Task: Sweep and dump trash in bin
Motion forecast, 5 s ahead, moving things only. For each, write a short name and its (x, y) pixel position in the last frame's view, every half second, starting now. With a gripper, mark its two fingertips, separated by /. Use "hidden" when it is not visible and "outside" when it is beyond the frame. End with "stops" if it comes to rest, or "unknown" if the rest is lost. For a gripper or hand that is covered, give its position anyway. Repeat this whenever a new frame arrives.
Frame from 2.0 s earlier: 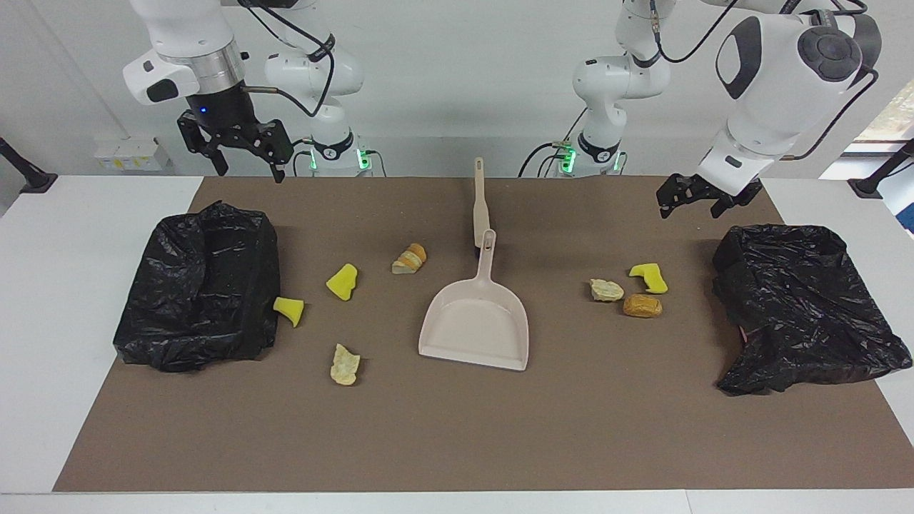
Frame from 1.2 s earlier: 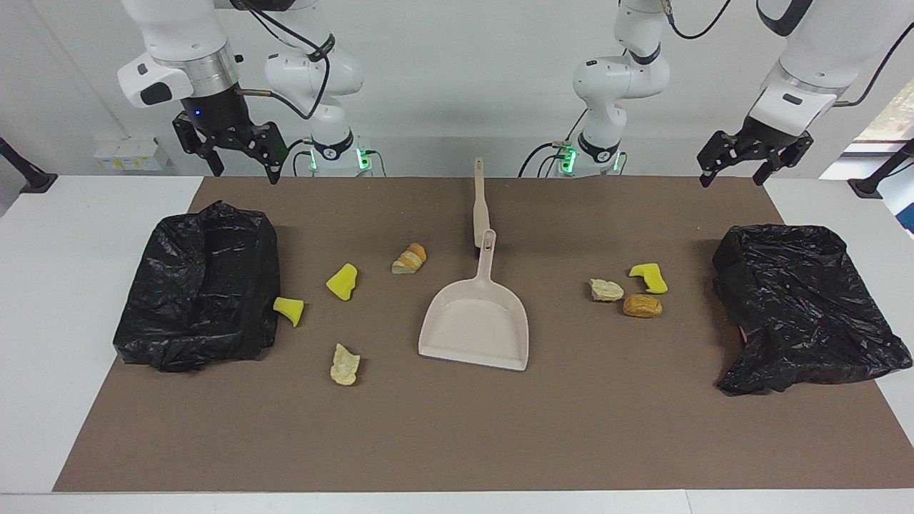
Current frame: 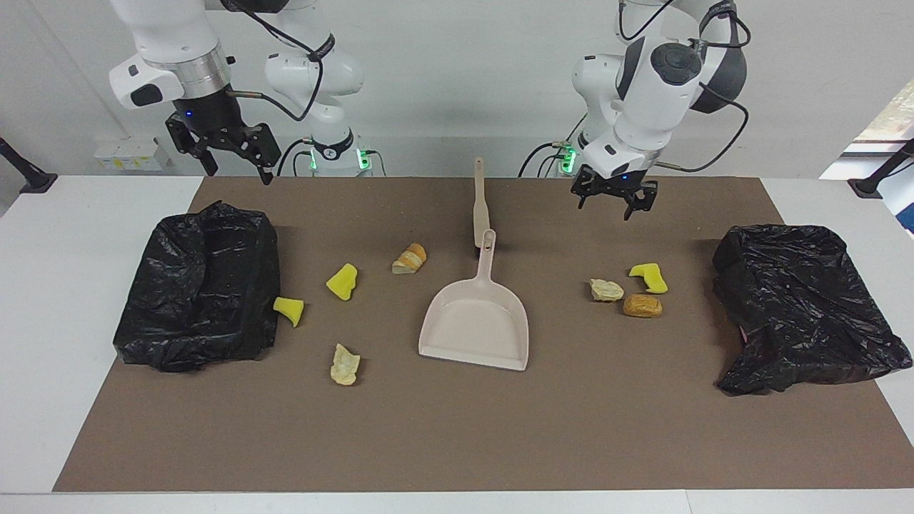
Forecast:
beige dustpan: (476, 316) (476, 316) (476, 316) (476, 316) (476, 316) (476, 316) (476, 316) (476, 316) (489, 323) (506, 334) (496, 324)
beige hand brush: (481, 208) (481, 208) (481, 208) hidden hidden hidden hidden (568, 252) (583, 248) (619, 247) (666, 254)
robot's left gripper: (583, 207)/(625, 217) (509, 194)/(545, 205) (467, 175)/(498, 183) (463, 178)/(493, 184) (476, 188)/(485, 189) (494, 196)/(504, 196) (533, 218)/(543, 217) (571, 217)/(581, 217) (591, 207)/(602, 209) (631, 211)/(643, 212) (675, 219)/(686, 218)
robot's right gripper: (215, 172)/(267, 181) (289, 211)/(339, 216) (407, 259)/(452, 265) (462, 274)/(502, 277) (465, 279)/(504, 283) (467, 276)/(505, 280) (470, 262)/(506, 268) (475, 261)/(491, 263) (478, 269)/(490, 266) (444, 290)/(454, 282) (426, 293)/(431, 282)

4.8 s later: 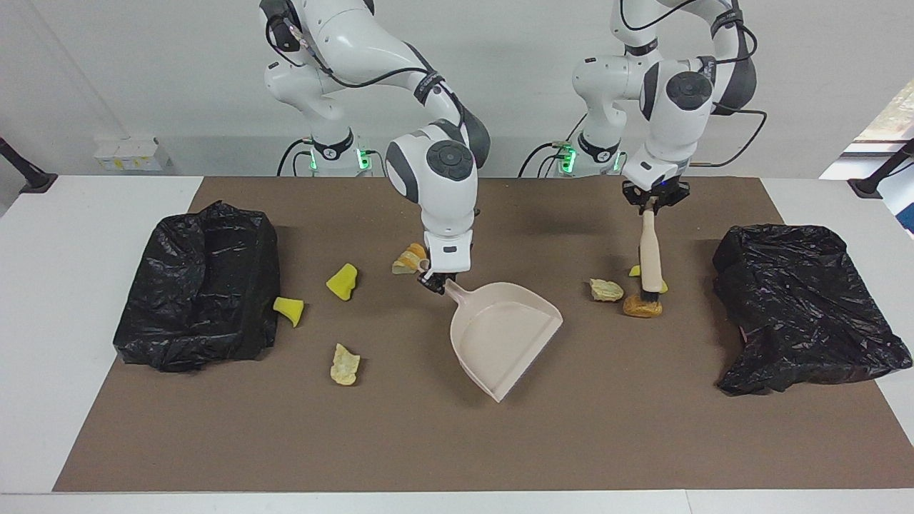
beige dustpan: (501, 333) (488, 310) (494, 301) (496, 298) (497, 300) (495, 309) (463, 310) (384, 292) (260, 262) (180, 249) (165, 250)
beige hand brush: (650, 251) (691, 257) (617, 278) (563, 269) (509, 260) (552, 276) (577, 282) (559, 264) (516, 230) (500, 219) (497, 218)
yellow-green sponge piece: (650, 277) (650, 277) (594, 278) (543, 264) (495, 277) (502, 289) (480, 290) (405, 271) (282, 238) (204, 228) (192, 231)
pale oval bread piece: (606, 290) (606, 290) (576, 283) (532, 274) (482, 291) (480, 299) (451, 299) (374, 281) (252, 253) (175, 239) (164, 240)
golden brown bread roll: (643, 306) (643, 306) (596, 306) (538, 297) (486, 307) (486, 320) (456, 322) (374, 305) (246, 275) (170, 260) (162, 260)
robot's left gripper: (666, 216)/(678, 215) (661, 238)/(671, 236) (603, 244)/(613, 244) (550, 234)/(560, 234) (500, 223)/(510, 225) (529, 237)/(539, 238) (567, 247)/(578, 246) (541, 229)/(551, 228) (499, 193)/(509, 193) (488, 191)/(500, 191) (502, 210)/(537, 209)
robot's right gripper: (431, 292)/(437, 282) (426, 295)/(427, 283) (434, 299)/(434, 287) (437, 298)/(437, 286) (438, 299)/(438, 287) (436, 309)/(437, 297) (415, 311)/(417, 299) (300, 286)/(305, 273) (163, 265)/(168, 252) (87, 237)/(92, 224) (84, 244)/(86, 232)

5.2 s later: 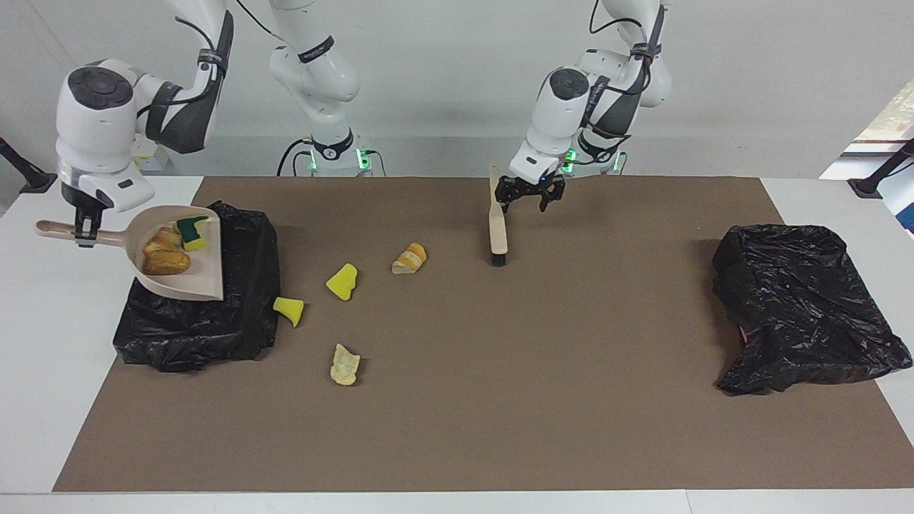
beige dustpan: (166, 251) (170, 241) (157, 233) (215, 244) (278, 268) (402, 333) (464, 355) (499, 369) (518, 367) stops
yellow-green sponge piece: (193, 233) (231, 227) (230, 238) hidden (224, 238) stops
pale oval bread piece: (166, 241) (241, 250) (241, 251) hidden (241, 251) stops
golden brown bread roll: (166, 261) (234, 279) (233, 280) hidden (233, 280) stops
robot's left gripper: (523, 221)/(558, 219) (597, 239)/(637, 241) (672, 234)/(715, 238) (697, 191)/(744, 195) (704, 180)/(752, 183) stops
robot's right gripper: (88, 241)/(90, 228) (99, 217)/(101, 203) (86, 195)/(88, 181) (142, 215)/(148, 203) (259, 244)/(268, 234) (352, 271)/(365, 264) (433, 287)/(447, 284) (484, 306)/(498, 306) (507, 309)/(520, 309) (505, 310)/(520, 310) (498, 276)/(528, 275)

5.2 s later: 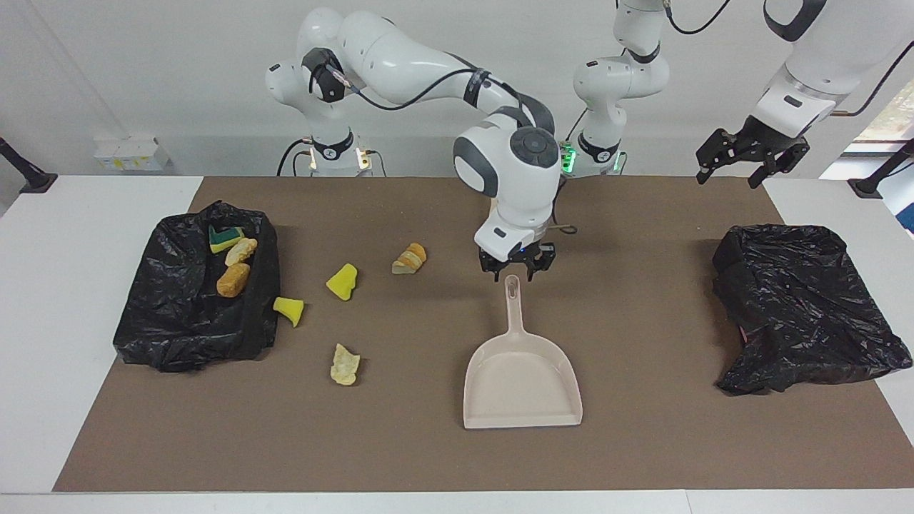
beige dustpan: (521, 371) (521, 371) (521, 371) (521, 371) (521, 371) (521, 371) (521, 371) (525, 374) (548, 377) (586, 360) (599, 352)
beige hand brush: hidden (497, 217) (497, 217) (497, 217) (497, 217) (497, 217) (496, 217) (484, 218) (435, 223) (383, 234) (344, 253)
robot's left gripper: (704, 180)/(752, 183) (704, 180)/(752, 183) (656, 187)/(706, 195) (574, 222)/(621, 229) (518, 270)/(562, 274) (500, 297)/(541, 300) (499, 301)/(537, 304) (511, 309)/(525, 310) (543, 307)/(557, 309) (592, 285)/(608, 289) (626, 274)/(642, 281)
robot's right gripper: (502, 249)/(534, 247) (478, 178)/(521, 176) (480, 166)/(519, 163) (473, 175)/(508, 172) (476, 181)/(507, 179) (483, 185)/(507, 184) (490, 185)/(499, 184) (492, 181)/(501, 181) (441, 179)/(451, 181) (389, 190)/(399, 192) (338, 210)/(349, 213)

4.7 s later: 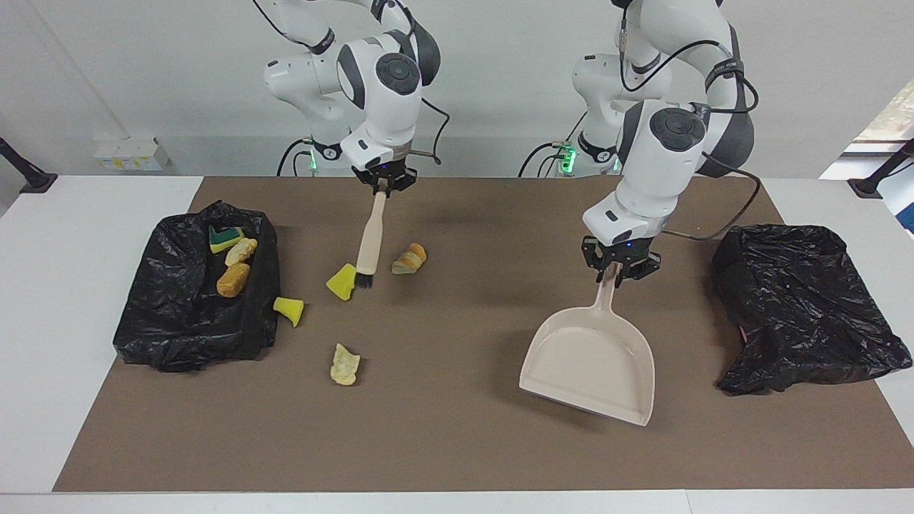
beige dustpan: (593, 357) (603, 350) (579, 330) (537, 287) (510, 273) (486, 261) (480, 260) (477, 260) (477, 260) (477, 260) (483, 266)
beige hand brush: (371, 238) (331, 260) (295, 283) (289, 290) (345, 279) (396, 270) (400, 268) (404, 268) (367, 271) (364, 273) (425, 259)
small yellow sponge wedge: (290, 310) (290, 310) (290, 310) (291, 310) (352, 300) (405, 291) (402, 292) (403, 298) (404, 298) (404, 298) (479, 286)
yellow sponge chunk: (343, 281) (343, 281) (343, 281) (343, 281) (378, 272) (408, 264) (407, 266) (406, 266) (406, 266) (406, 266) (449, 269)
striped croissant piece: (410, 258) (410, 258) (410, 258) (410, 258) (417, 254) (424, 250) (421, 250) (420, 250) (420, 250) (420, 250) (443, 246)
robot's left gripper: (605, 278)/(621, 282) (632, 275)/(647, 282) (630, 270)/(640, 281) (599, 247)/(605, 259) (560, 237)/(563, 248) (536, 234)/(538, 245) stops
robot's right gripper: (371, 194)/(381, 197) (324, 220)/(335, 223) (297, 236)/(308, 239) (293, 241)/(303, 244) (363, 230)/(373, 231) (391, 218)/(401, 218) (384, 221)/(395, 219) (364, 219)/(375, 217) (343, 230)/(353, 228) (377, 221)/(387, 219) (421, 213)/(431, 211)

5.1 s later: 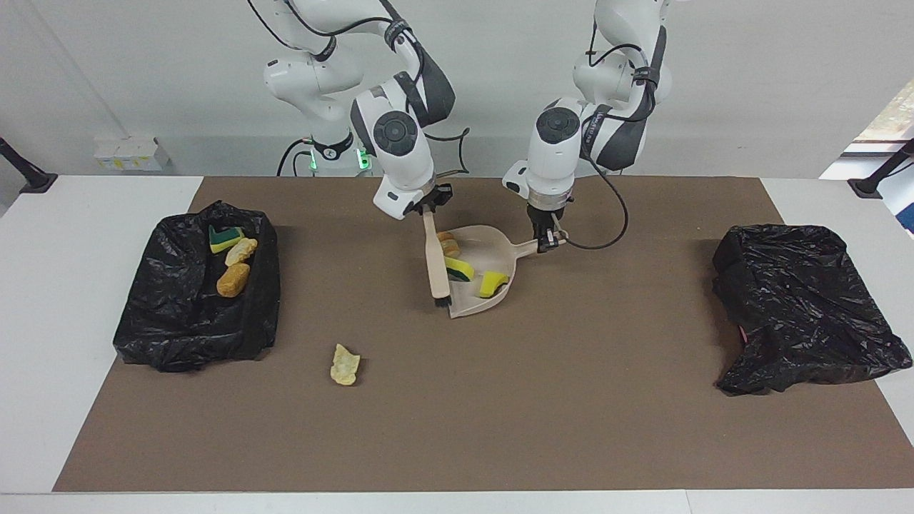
beige dustpan: (484, 267) (484, 267) (494, 277) (494, 280) (493, 284) (493, 284) (493, 284) (490, 283) (490, 284) (506, 309) (560, 331)
beige hand brush: (436, 257) (436, 257) (431, 257) (346, 329) (301, 373) (314, 374) (355, 326) (432, 277) (455, 265) (438, 253) (436, 249)
small yellow sponge wedge: (493, 284) (493, 284) (504, 293) (506, 296) (506, 298) (506, 298) (506, 298) (506, 298) (504, 300) (523, 325) (580, 350)
yellow sponge chunk: (457, 270) (456, 270) (447, 285) (444, 287) (443, 293) (443, 293) (443, 293) (494, 282) (499, 280) (515, 303) (571, 325)
striped croissant piece: (447, 246) (447, 246) (453, 258) (451, 261) (450, 267) (450, 267) (450, 267) (478, 261) (480, 261) (494, 285) (549, 304)
pale yellow crumpled scrap: (344, 366) (344, 366) (344, 366) (344, 366) (344, 366) (344, 366) (382, 335) (464, 285) (479, 279) (490, 311) (543, 335)
robot's left gripper: (538, 242)/(541, 252) (544, 246)/(548, 256) (548, 249)/(552, 259) (547, 249)/(551, 259) (544, 249)/(550, 259) (544, 249)/(550, 259) (544, 249)/(550, 259) (541, 249)/(547, 259) (540, 251)/(546, 261) (559, 273)/(566, 283) (618, 296)/(625, 307)
robot's right gripper: (422, 212)/(432, 210) (422, 210)/(432, 207) (387, 234)/(399, 233) (335, 276)/(347, 274) (290, 312)/(303, 310) (297, 319)/(309, 316) (345, 270)/(355, 266) (411, 231)/(420, 226) (417, 217)/(427, 213) (411, 208)/(421, 204) (421, 205)/(431, 203)

